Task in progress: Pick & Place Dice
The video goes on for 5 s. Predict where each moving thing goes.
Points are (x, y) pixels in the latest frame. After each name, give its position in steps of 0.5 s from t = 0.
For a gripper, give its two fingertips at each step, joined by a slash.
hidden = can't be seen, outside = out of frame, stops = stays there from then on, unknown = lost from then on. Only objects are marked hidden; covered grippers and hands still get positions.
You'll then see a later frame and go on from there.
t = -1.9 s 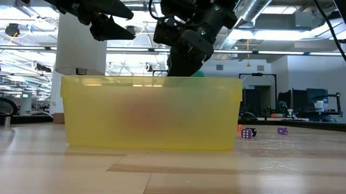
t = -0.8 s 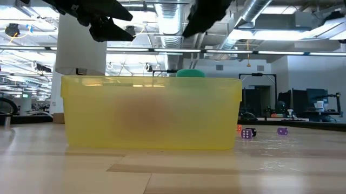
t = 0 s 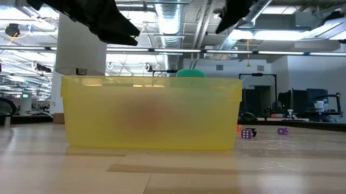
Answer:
robot's left gripper: (137, 43)/(139, 34) (137, 50)/(142, 48) (132, 58)/(142, 56) (134, 54)/(144, 51) (137, 45)/(148, 39) (137, 45)/(148, 39) (137, 45)/(149, 39) (137, 45)/(149, 39) (137, 45)/(149, 39) (150, 51)/(156, 41) (162, 58)/(169, 54)
robot's right gripper: (218, 34)/(218, 34) (225, 33)/(225, 33) (219, 38)/(219, 38) (227, 48)/(227, 48) (224, 52)/(224, 52) (228, 52)/(228, 52) (229, 58)/(229, 58) (227, 64)/(227, 64) stops

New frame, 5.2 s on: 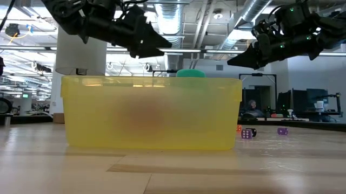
robot's left gripper: (164, 53)/(171, 46) (164, 47)/(172, 39) (164, 46)/(172, 38) (161, 48)/(171, 41) (159, 50)/(170, 42) (159, 50)/(170, 42) (159, 50)/(170, 42) (162, 46)/(172, 37) (170, 40)/(178, 33) (186, 54)/(193, 51) (192, 63)/(198, 58)

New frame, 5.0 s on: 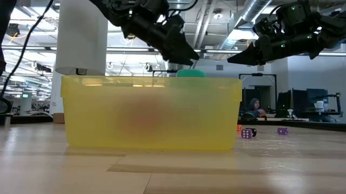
robot's left gripper: (192, 63)/(198, 58) (189, 70)/(194, 67) (190, 75)/(195, 72) (190, 71)/(195, 67) (187, 73)/(193, 69) (188, 73)/(193, 69) (190, 70)/(195, 66) (186, 74)/(192, 70) (187, 72)/(193, 67) stops

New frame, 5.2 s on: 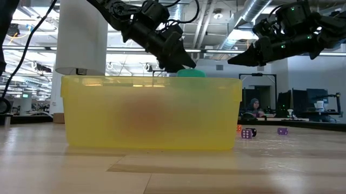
large green foam die: (191, 84) (191, 84) (191, 84) (191, 84) (191, 79) (191, 60) (189, 35) (184, 33) (178, 42) (165, 44) (152, 34)
robot's left gripper: (188, 72)/(194, 66) (185, 76)/(191, 70) (184, 89)/(190, 85) (185, 88)/(191, 83) (186, 86)/(191, 81) (186, 64)/(191, 57) (185, 44)/(187, 31) (184, 38)/(182, 21) (172, 54)/(173, 43) (167, 52)/(168, 37) (148, 47)/(143, 25)
robot's right gripper: (227, 62)/(227, 62) (227, 62)/(227, 62) (227, 62)/(227, 62) (227, 62)/(227, 62) (227, 62)/(227, 62) (227, 62)/(227, 62) (227, 62)/(227, 62) (227, 62)/(227, 62) (227, 61)/(227, 61) (226, 60)/(226, 60) (225, 44)/(225, 44)

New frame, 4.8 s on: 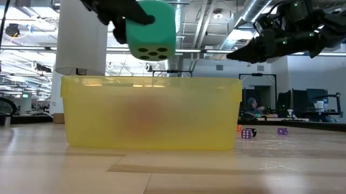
large green foam die: (151, 30) (152, 41) (152, 51) (153, 62) (153, 70) (149, 75) (151, 73) (152, 71) (154, 70) (153, 70) (148, 73)
robot's left gripper: (154, 45)/(150, 25) (144, 46)/(135, 23) (147, 71)/(138, 56) (154, 76)/(149, 62) (154, 81)/(152, 68) (155, 80)/(153, 67) (157, 77)/(156, 62) (160, 75)/(160, 60) (162, 73)/(160, 53) stops
robot's right gripper: (225, 55)/(225, 55) (218, 28)/(218, 28) (185, 22)/(185, 22) (185, 23)/(185, 23) (186, 25)/(186, 25) (186, 25)/(186, 25) (166, 37)/(166, 37) (162, 25)/(162, 25) (143, 29)/(143, 29) (148, 45)/(148, 45) (147, 44)/(147, 44)

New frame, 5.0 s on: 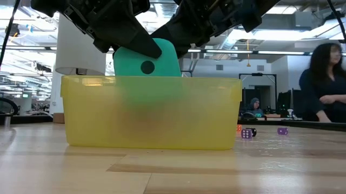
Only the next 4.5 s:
large green foam die: (148, 73) (147, 71) (134, 112) stops
robot's left gripper: (163, 73)/(161, 55) (163, 68)/(161, 48) (163, 65)/(160, 44) (163, 54)/(158, 34) (153, 21)/outside (154, 39)/(157, 23) (153, 54)/(162, 46) (151, 57)/(159, 56) stops
robot's right gripper: (147, 44)/(147, 44) (147, 44)/(147, 44) (155, 59)/(155, 59) (160, 50)/(160, 50) (174, 65)/(174, 65) (178, 84)/(178, 84) (186, 82)/(186, 82) (192, 77)/(192, 77) (194, 79)/(194, 79) (197, 80)/(197, 80)

